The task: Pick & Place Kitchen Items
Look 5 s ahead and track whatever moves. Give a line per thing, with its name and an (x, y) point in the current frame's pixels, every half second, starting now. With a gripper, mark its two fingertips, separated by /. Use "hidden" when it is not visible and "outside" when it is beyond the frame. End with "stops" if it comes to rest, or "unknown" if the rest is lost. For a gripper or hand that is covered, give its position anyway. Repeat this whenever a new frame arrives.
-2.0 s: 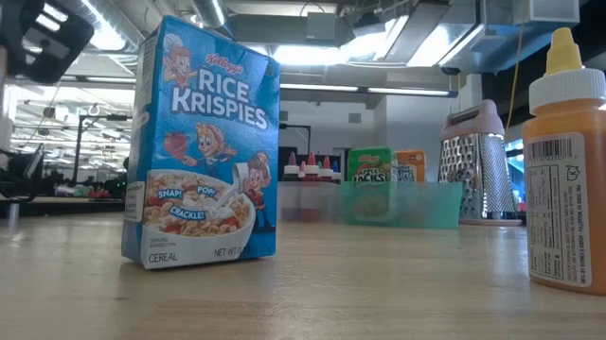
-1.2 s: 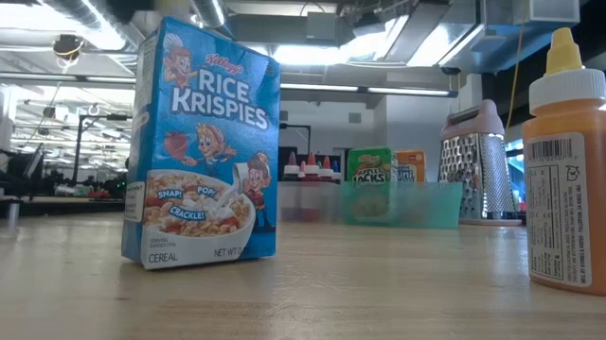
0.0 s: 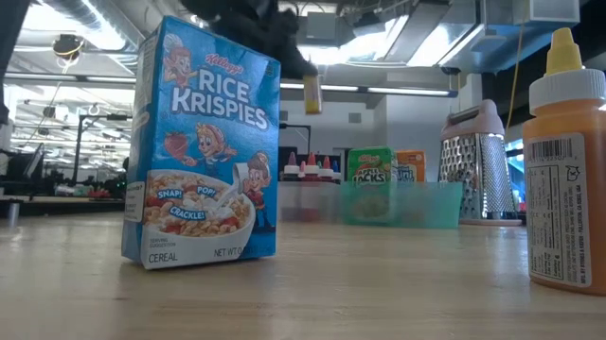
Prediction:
yellow squeeze bottle: (312, 86) (310, 105) (308, 125) (306, 144) (307, 152) (308, 158) (309, 173) (310, 177) (311, 181) stops
robot's left gripper: (315, 74)/(316, 69) (317, 109)/(318, 105) (307, 131)/(308, 127) (310, 136)/(311, 133) (310, 144)/(312, 141) (312, 150)/(313, 148) (312, 165)/(314, 164) (312, 171)/(314, 170) (314, 171)/(314, 169) (314, 170)/(314, 169) (317, 165)/(318, 163)

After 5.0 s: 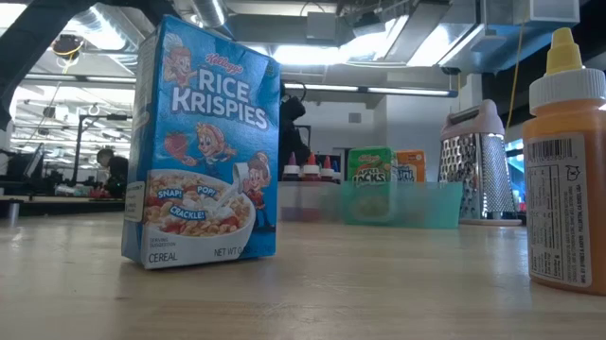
robot's left gripper: (318, 163)/(319, 161) (310, 107)/(310, 103) (277, 60)/(271, 48) outside outside (212, 23)/outside (138, 22)/outside (78, 6)/outside outside outside outside

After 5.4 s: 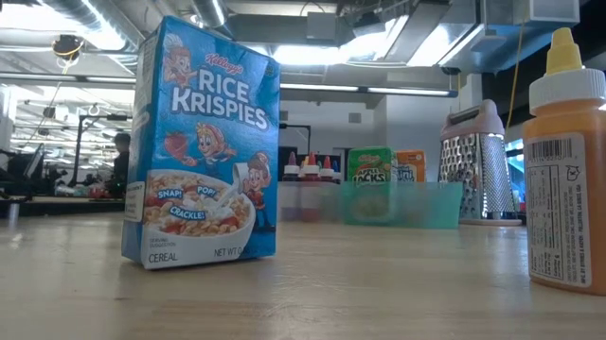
blue Rice Krispies box: (202, 147) (202, 147) (202, 147) (202, 147) (204, 148) (238, 125) (318, 62) (383, 16) (420, 28) (449, 89) (446, 124)
robot's left gripper: outside outside (82, 8)/outside (77, 14)/outside (78, 14)/outside (80, 14)/outside (80, 13)/outside (82, 14)/outside (76, 17)/outside (126, 46)/(103, 32) (145, 69)/(129, 56)
robot's right gripper: outside outside outside/(247, 47) (238, 44)/(212, 79) (235, 75)/(208, 103) (224, 83)/(217, 98) (286, 1)/(289, 18) outside outside (464, 66)/(464, 68) (435, 103)/(434, 104)

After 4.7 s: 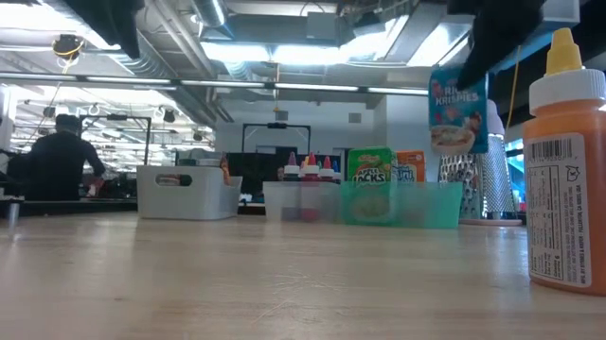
blue Rice Krispies box: (458, 110) (440, 132) (430, 155) (425, 175) (427, 184) stops
robot's left gripper: (135, 58)/(114, 46) (151, 69)/(137, 55) (151, 69)/(138, 55) (151, 69)/(138, 55) (151, 69)/(138, 55) (151, 69)/(138, 55) (99, 66)/(77, 42) (46, 38)/outside (18, 6)/outside outside outside
robot's right gripper: (460, 81)/(459, 82) (438, 109)/(436, 111) (430, 129)/(427, 130) (421, 149)/(419, 150) (423, 150)/(419, 152) (414, 135)/(411, 139) (392, 39)/(385, 58) outside outside outside outside

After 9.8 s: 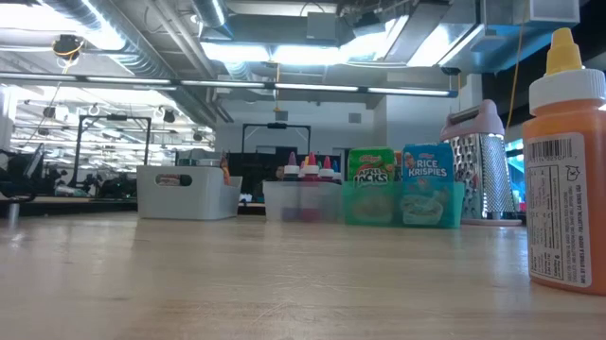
orange wrapped snack bar: hidden hidden hidden hidden (11, 23) (90, 63) (169, 103) (201, 136) (204, 149) (203, 168) (203, 184)
robot's left gripper: outside outside outside outside outside (142, 57)/(152, 47) (196, 98)/(201, 93) (202, 141)/(208, 137) (203, 145)/(215, 142) (199, 167)/(213, 166) (202, 179)/(217, 179)

